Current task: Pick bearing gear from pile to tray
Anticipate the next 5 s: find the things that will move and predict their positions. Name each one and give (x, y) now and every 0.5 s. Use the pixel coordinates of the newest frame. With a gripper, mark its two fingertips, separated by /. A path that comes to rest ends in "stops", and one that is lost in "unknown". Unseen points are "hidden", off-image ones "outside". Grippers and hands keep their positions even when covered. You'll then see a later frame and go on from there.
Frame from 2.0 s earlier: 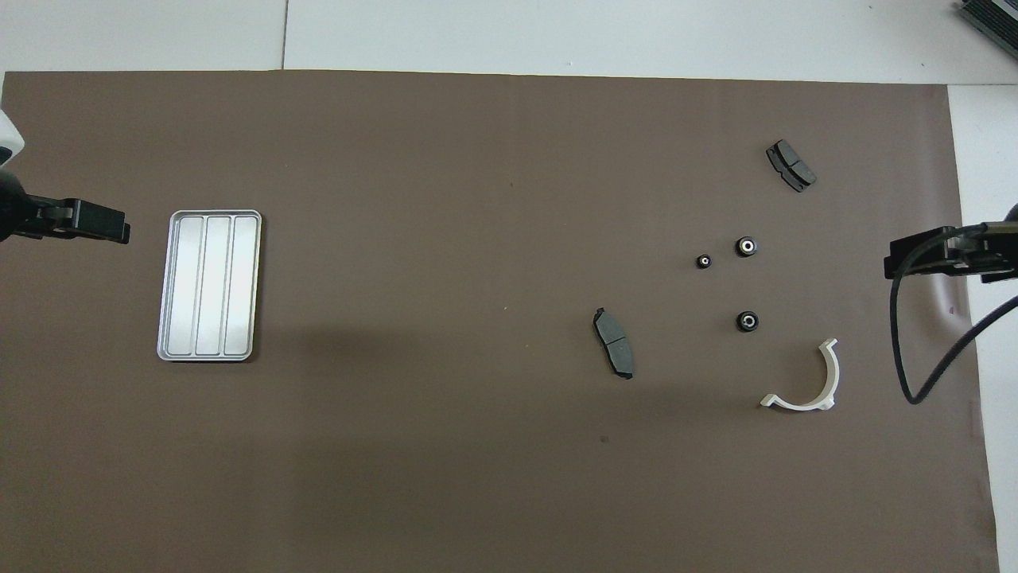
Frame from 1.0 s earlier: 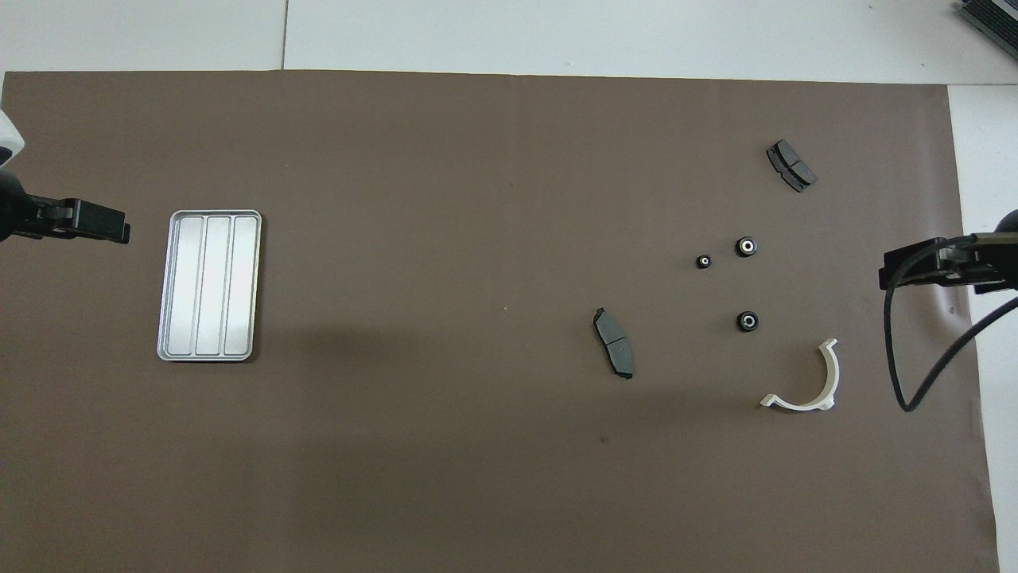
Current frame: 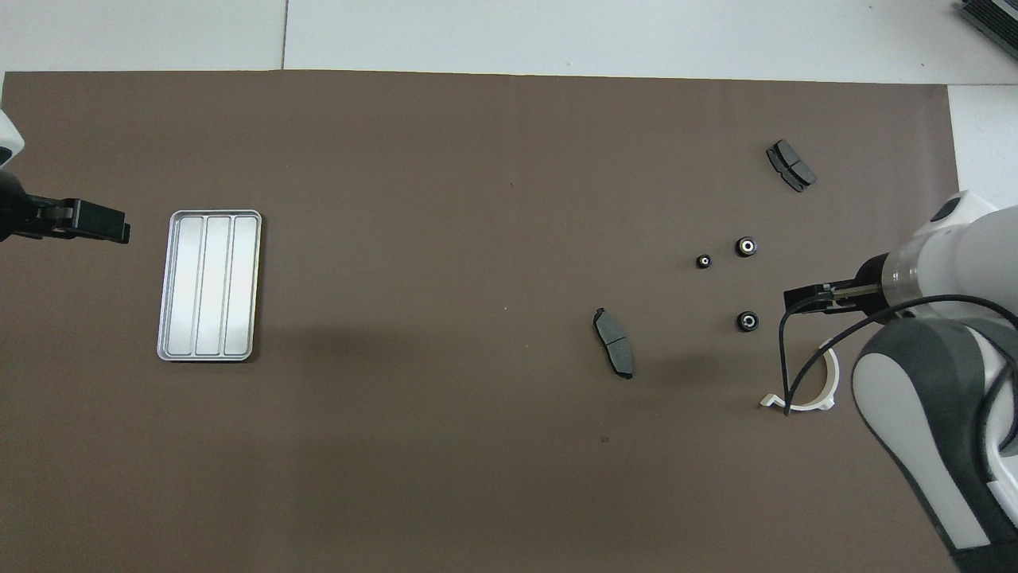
robot's right gripper: (857, 297)/(789, 304) (805, 294)/(746, 302) (780, 298)/(725, 307) (780, 307)/(727, 318) (773, 311)/(728, 321) (770, 315)/(736, 322) (766, 317)/(737, 323) (767, 323)/(738, 329) (761, 325)/(742, 329) (767, 313)/(747, 315) (762, 277)/(738, 278)

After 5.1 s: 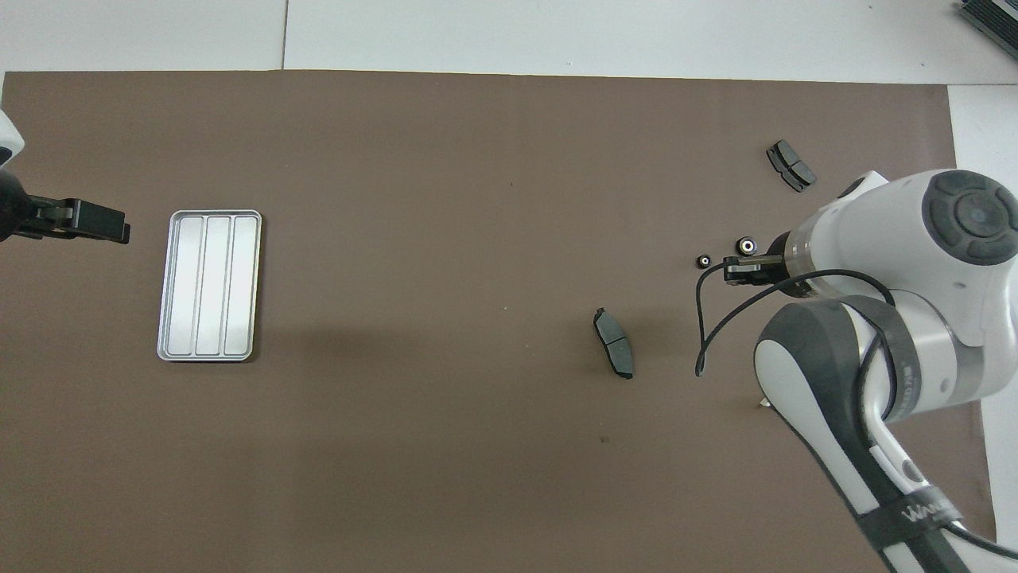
robot's left gripper: (117, 231)/(35, 228) (117, 231)/(35, 228) (117, 231)/(35, 228) (117, 231)/(35, 228) (117, 231)/(35, 228) (118, 231)/(36, 228) (122, 231)/(40, 227) (151, 230)/(70, 222) (246, 232)/(166, 228) (370, 237)/(297, 237) (453, 259)/(389, 262)
robot's right gripper: (755, 274)/(731, 274) (644, 271)/(620, 268) (542, 288)/(520, 284) (498, 310)/(478, 306) (491, 318)/(472, 315) (499, 320)/(460, 313) (511, 316)/(456, 308) (636, 249)/(575, 244) (750, 212)/(689, 216) (783, 222)/(726, 231) (782, 244)/(729, 254)

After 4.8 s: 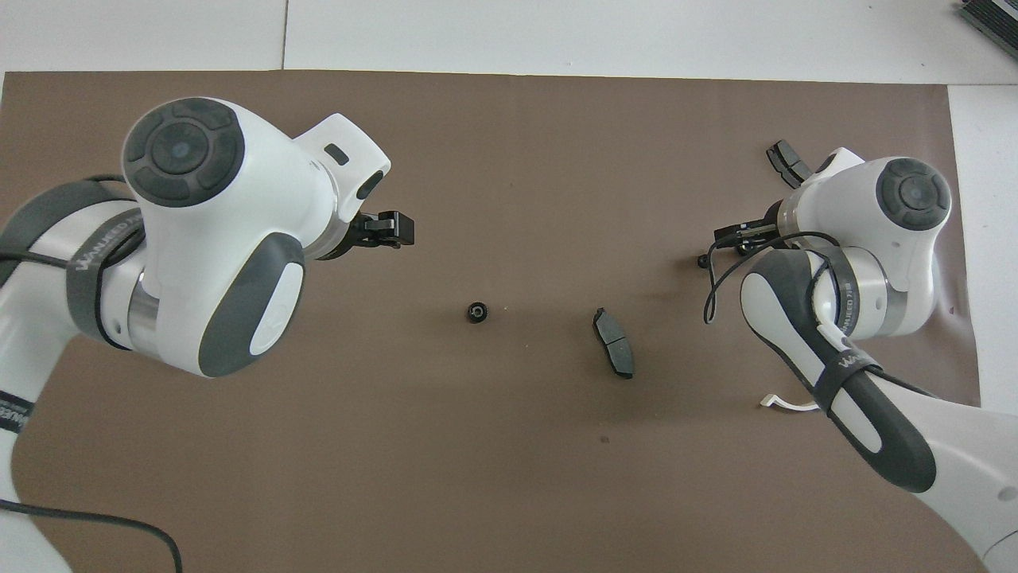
black bearing gear: (477, 312) (477, 312) (477, 312) hidden hidden hidden hidden hidden hidden hidden (307, 239)
black bearing gear: (746, 247) (746, 247) (746, 247) (746, 247) (746, 247) (746, 247) (744, 247) (745, 243) (750, 238) (734, 235) (711, 234)
robot's left gripper: (422, 244)/(355, 247) (486, 269)/(427, 276) (497, 284)/(442, 293) (500, 298)/(446, 306) (501, 307)/(448, 314) (497, 307)/(455, 313) (490, 307)/(463, 311) (487, 307)/(466, 310) (477, 304)/(456, 306) (393, 247)/(371, 250) (290, 232)/(268, 231)
robot's right gripper: (777, 240)/(723, 248) (788, 249)/(736, 257) (779, 249)/(732, 256) (774, 245)/(731, 251) (769, 243)/(727, 249) (767, 242)/(729, 247) (758, 241)/(737, 243) (756, 241)/(737, 243) (767, 230)/(746, 233) (738, 228)/(716, 231) (628, 256)/(605, 258)

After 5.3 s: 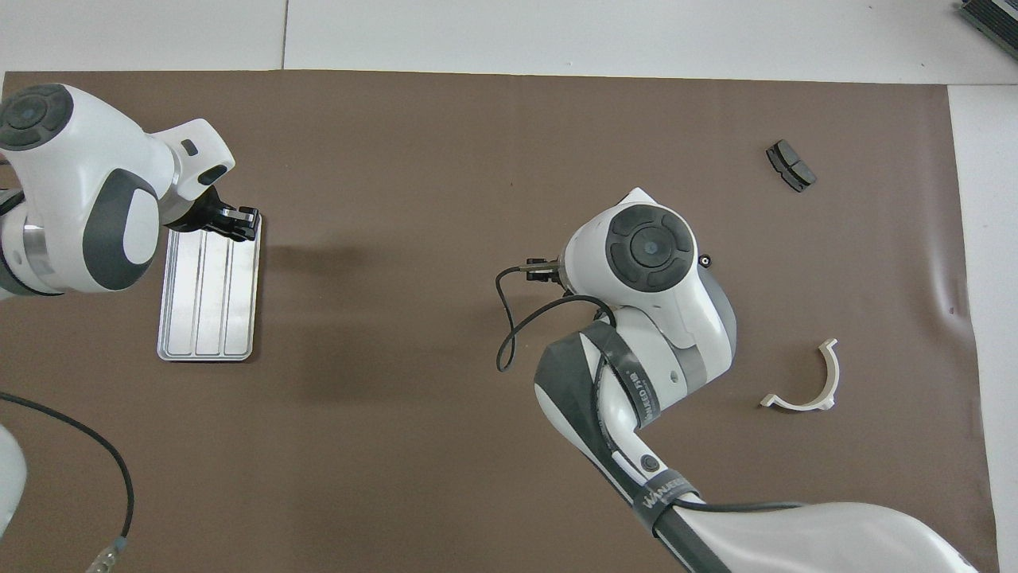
black bearing gear: (242, 231) (224, 241) stops
robot's left gripper: (249, 231)/(227, 228) (230, 241)/(210, 237) (230, 244)/(208, 240) (238, 245)/(202, 237) (309, 237)/(271, 233) (415, 260)/(381, 261) (479, 291)/(445, 293) (503, 296)/(470, 300) (503, 299)/(471, 302) (509, 305)/(477, 307) (502, 308)/(483, 309)
robot's right gripper: (581, 273)/(558, 273) (510, 292)/(488, 291) (508, 298)/(486, 297) (527, 294)/(473, 291) (608, 237)/(549, 231) (710, 206)/(651, 210) (743, 228)/(689, 241) (737, 246)/(685, 258) (736, 255)/(691, 267) stops

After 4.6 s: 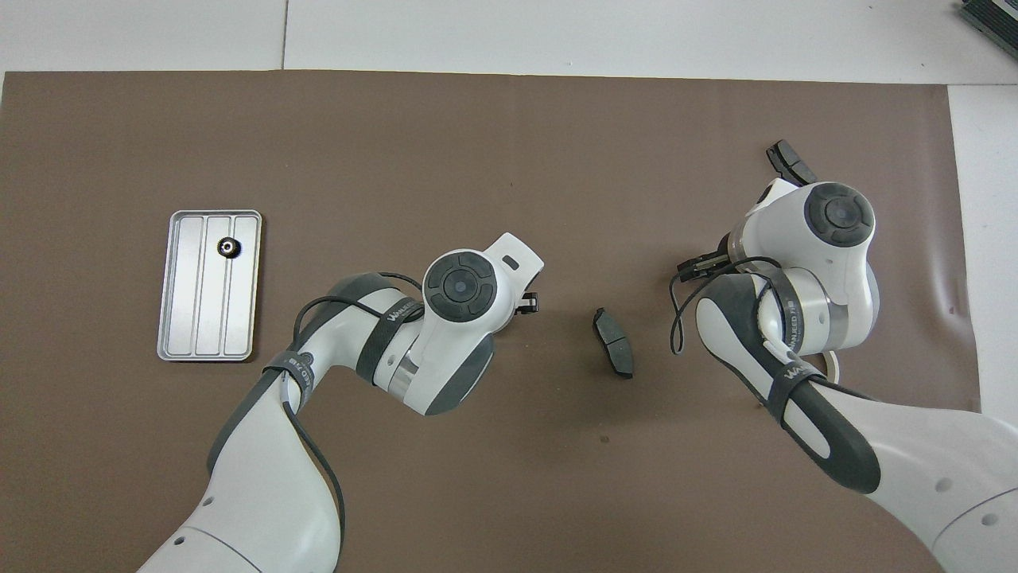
black bearing gear: hidden hidden hidden hidden (249, 241) (193, 265) (185, 273) (184, 274) (184, 274) hidden hidden
robot's left gripper: (508, 307)/(478, 308) (502, 309)/(482, 310) (486, 289)/(465, 290) (381, 231)/(359, 232) (242, 246)/(222, 241) (177, 272)/(157, 265) (184, 275)/(156, 264) (256, 256)/(225, 250) (353, 264)/(319, 263) (369, 254)/(334, 256) (401, 249)/(366, 253)
robot's right gripper: (732, 263)/(692, 273) (731, 259)/(691, 269) (725, 256)/(687, 264) (719, 255)/(690, 261) (712, 256)/(696, 260) (711, 256)/(698, 259) (699, 244)/(685, 245) (607, 266)/(591, 265) (518, 304)/(503, 302) (496, 313)/(482, 311) (511, 310)/(468, 304)

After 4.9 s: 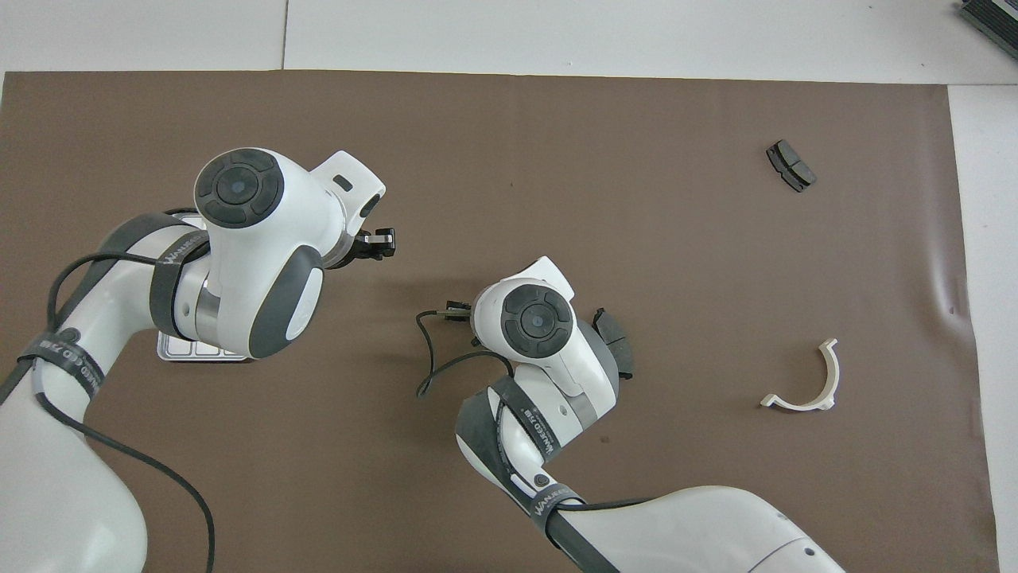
robot's left gripper: (391, 250)/(356, 253) (449, 252)/(415, 256) (494, 280)/(462, 283) (497, 296)/(467, 298) (499, 312)/(470, 315) (498, 311)/(471, 314) (491, 313)/(473, 315) (483, 308)/(470, 310) (412, 262)/(398, 263) (298, 264)/(283, 262) (208, 287)/(194, 283)
robot's right gripper: (504, 314)/(469, 310) (602, 254)/(543, 245) (705, 221)/(641, 214) (845, 224)/(770, 216) (986, 244)/(897, 233) outside/(929, 279) outside/(932, 279) (1015, 292)/(922, 279) (1002, 293)/(911, 281) stops

